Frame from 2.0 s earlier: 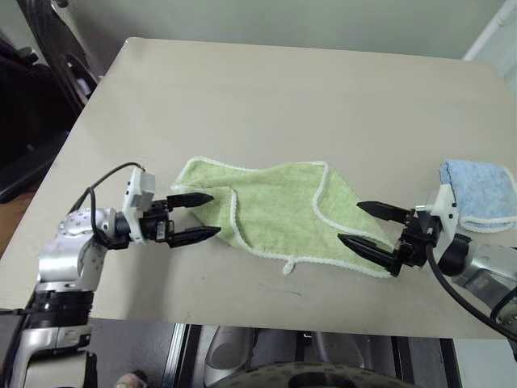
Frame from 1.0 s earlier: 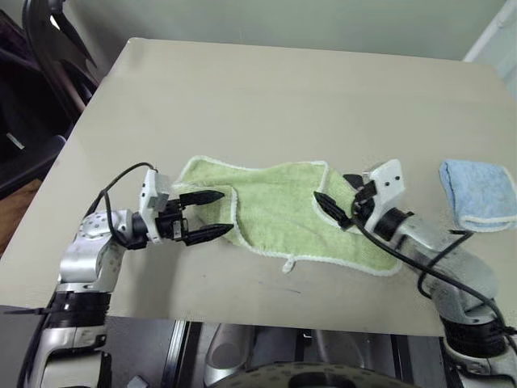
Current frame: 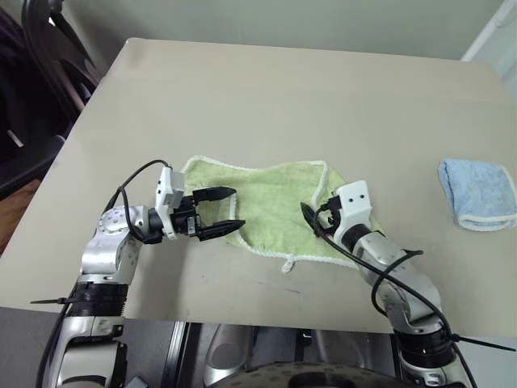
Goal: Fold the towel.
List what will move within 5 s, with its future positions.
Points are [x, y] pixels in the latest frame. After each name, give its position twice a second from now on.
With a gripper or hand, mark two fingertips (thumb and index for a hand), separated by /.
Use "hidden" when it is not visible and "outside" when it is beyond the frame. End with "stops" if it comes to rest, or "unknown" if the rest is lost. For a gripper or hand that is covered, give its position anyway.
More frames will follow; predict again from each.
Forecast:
green towel: [283, 213] [283, 213] [284, 213] [290, 211] [303, 207] [325, 190] [333, 170] [334, 168] [330, 175] [327, 179] [327, 179]
left gripper: [237, 191]/[246, 221] [238, 189]/[248, 220] [241, 186]/[251, 218] [228, 170]/[242, 198] [191, 133]/[215, 152] [189, 134]/[214, 152] [216, 139]/[238, 156] [228, 140]/[246, 160] [234, 139]/[246, 165] [233, 147]/[243, 175] [230, 156]/[238, 172]
right gripper: [325, 194]/[301, 203] [326, 195]/[313, 200] [332, 195]/[326, 196] [345, 186]/[343, 187] [367, 171]/[363, 172] [404, 124]/[400, 127] [424, 99]/[420, 102] [425, 99]/[421, 101] [416, 116]/[412, 119] [410, 129]/[406, 132] [412, 129]/[408, 132]

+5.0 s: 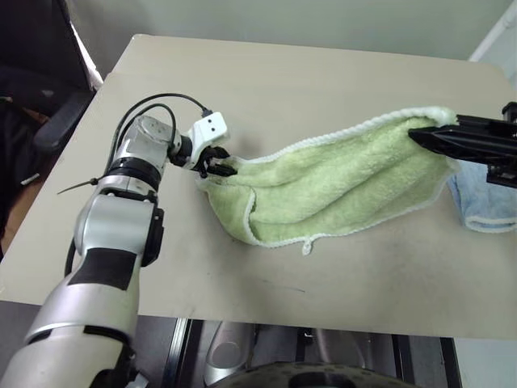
green towel: [327, 179] [329, 175] [333, 160] [340, 120] [339, 69] [321, 147] [313, 189] [309, 197] [306, 205] [307, 206] [309, 202]
left gripper: [230, 156]/[238, 172] [233, 149]/[235, 151] [218, 101]/[219, 104] [208, 71]/[210, 74] [205, 28]/[208, 31] [204, 102]/[206, 104] [195, 163]/[198, 165] [199, 164]/[202, 167] [203, 166]/[205, 168] [208, 165]/[210, 167] [212, 157]/[216, 159]
right gripper: [412, 129]/[408, 132] [414, 124]/[410, 126] [436, 107]/[432, 109] [462, 69]/[458, 71] [475, 35]/[470, 36] [438, 162]/[434, 163] [427, 211]/[423, 212] [420, 212]/[416, 213] [413, 213]/[409, 215] [408, 213]/[404, 213] [404, 200]/[400, 201]

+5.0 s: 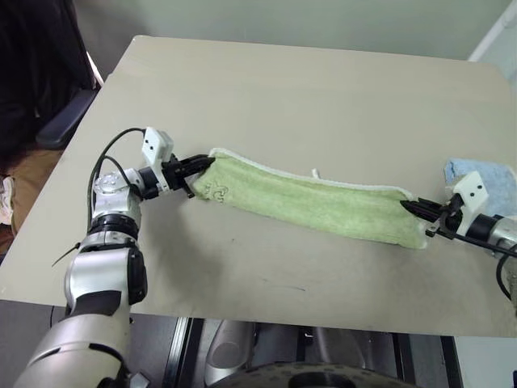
left gripper: [212, 157]/[216, 159] [212, 158]/[216, 161] [207, 140]/[219, 152] [204, 118]/[217, 131] [239, 158]/[246, 173] [250, 173]/[258, 190] [269, 180]/[273, 204] [270, 180]/[274, 215] [270, 174]/[277, 208] [273, 177]/[280, 211] [274, 181]/[280, 214]
right gripper: [404, 200]/[400, 201] [413, 190]/[393, 200] [408, 183]/[387, 197] [406, 178]/[385, 184] [400, 191]/[378, 192] [412, 196]/[406, 195] [421, 238]/[417, 232] [417, 245]/[413, 233] [413, 247]/[414, 223] [405, 243]/[406, 214] [413, 231]/[412, 226]

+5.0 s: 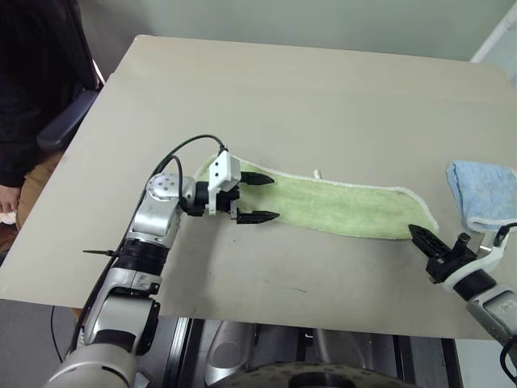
green towel: [313, 202] [343, 212] [327, 208] [305, 208] [292, 209] stops
left gripper: [275, 181]/[280, 214] [272, 176]/[279, 209] [270, 169]/[277, 202] [266, 172]/[273, 204] [263, 174]/[270, 206] [270, 165]/[277, 195] [298, 154]/[301, 173] [323, 191]/[325, 197] [308, 210]/[309, 212] [308, 202]/[309, 204] [271, 166]/[274, 181]
right gripper: [410, 230]/[409, 225] [448, 236]/[446, 233] [401, 216]/[398, 214] [349, 218]/[345, 217] [321, 220]/[314, 222] [320, 212]/[305, 223] [349, 187]/[339, 193] [345, 187]/[341, 189] [338, 189]/[336, 190] [343, 180]/[340, 181] [344, 177]/[336, 183]

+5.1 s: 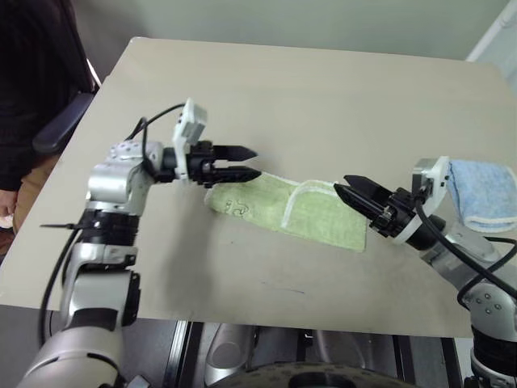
green towel: [288, 209] [288, 209] [288, 209] [288, 209] [289, 206] [291, 199] [311, 203] [321, 207] [324, 211] stops
left gripper: [258, 154]/[262, 173] [196, 187]/[206, 191] [201, 201]/[209, 188] [210, 206]/[220, 190] [214, 193]/[222, 181] [221, 165]/[223, 163] [289, 177]/[290, 175] [330, 213]/[332, 213] [348, 224]/[352, 233] [345, 204]/[352, 225] [319, 188]/[322, 196]
right gripper: [344, 176]/[334, 184] [338, 188]/[319, 212] [336, 190]/[318, 213] [341, 195]/[322, 219] [346, 198]/[326, 225] [350, 197]/[330, 224] [373, 200]/[349, 224] [392, 203]/[365, 225] [395, 203]/[366, 224] [389, 197]/[363, 215] [356, 185]/[346, 191]

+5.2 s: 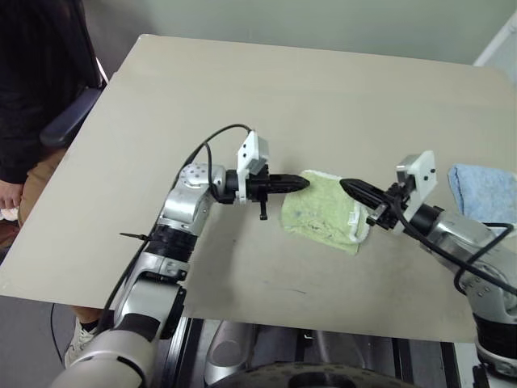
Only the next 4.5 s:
green towel: [325, 212] [323, 214] [321, 216] [321, 217] [322, 216] [326, 217] [337, 218] [345, 219] [351, 220] [355, 220]
left gripper: [309, 182]/[310, 184] [308, 189]/[309, 194] [304, 195]/[305, 201] [281, 162]/[285, 177] [272, 177]/[276, 184] [276, 201]/[287, 193] [290, 209]/[302, 201] [305, 214]/[318, 205] [320, 218]/[335, 207] [332, 218]/[343, 209]
right gripper: [343, 179]/[339, 181] [335, 191]/[331, 193] [328, 209]/[325, 210] [349, 196]/[335, 210] [369, 204]/[347, 230] [378, 219]/[355, 246] [391, 221]/[365, 247] stops
human hand: [0, 201]/[4, 208] [0, 203]/[4, 210] [0, 206]/[3, 212] [0, 205]/[3, 211] [0, 203]/[3, 209] [3, 197]/[7, 204] [11, 184]/[15, 194] [15, 179]/[19, 189] stops

